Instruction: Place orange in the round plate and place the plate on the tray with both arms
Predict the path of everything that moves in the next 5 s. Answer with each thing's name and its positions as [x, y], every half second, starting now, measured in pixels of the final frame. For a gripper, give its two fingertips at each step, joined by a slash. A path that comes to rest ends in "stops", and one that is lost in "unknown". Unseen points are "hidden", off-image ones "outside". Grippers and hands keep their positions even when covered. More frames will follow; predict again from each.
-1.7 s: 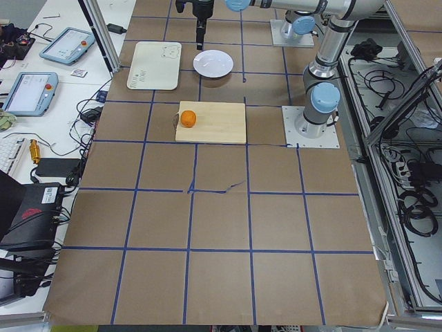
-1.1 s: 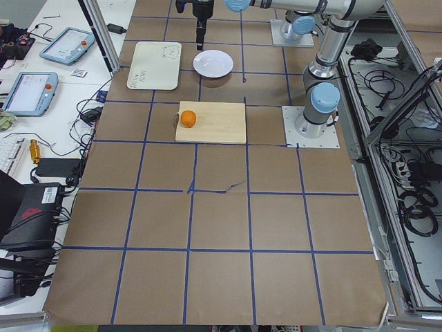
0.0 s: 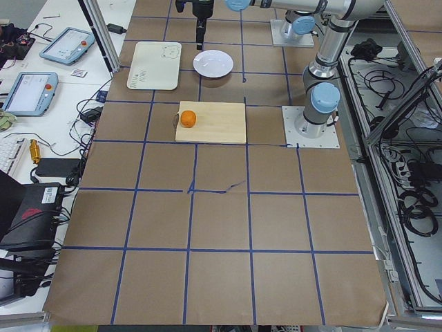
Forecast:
orange: [188, 118] [188, 118] [188, 118] [188, 118] [188, 118] [188, 118] [188, 118] [188, 118] [190, 110] [194, 91] [198, 71]
left gripper: [200, 50]/[200, 44] [200, 50]/[200, 43] [200, 49]/[200, 43] [198, 57]/[198, 50] [193, 73]/[193, 66] [189, 89]/[188, 82] [187, 104]/[185, 96] [186, 119]/[185, 109] [187, 120]/[186, 109] [192, 100]/[191, 89] [197, 80]/[196, 69]

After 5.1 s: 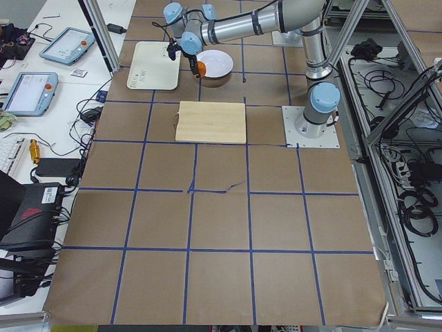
orange: [199, 69] [208, 65] [215, 63] stops
left gripper: [198, 77]/[196, 67] [209, 73]/[206, 63] [214, 66]/[212, 57] [208, 54]/[206, 46] [201, 41]/[201, 35] [199, 37]/[199, 30] [200, 39]/[201, 33] [201, 42]/[203, 35] stops

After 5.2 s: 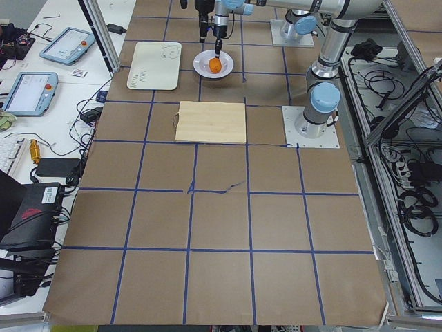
orange: [215, 65] [202, 61] [190, 57] [177, 55] [163, 61] [156, 63] stops
white round plate: [213, 64] [200, 59] [187, 54] [174, 52] [161, 57] [155, 60] stops
right gripper: [217, 57]/[218, 55] [204, 53]/[205, 50] [191, 49]/[192, 46] [179, 46]/[179, 43] [166, 50]/[167, 47] outside outside outside outside outside outside

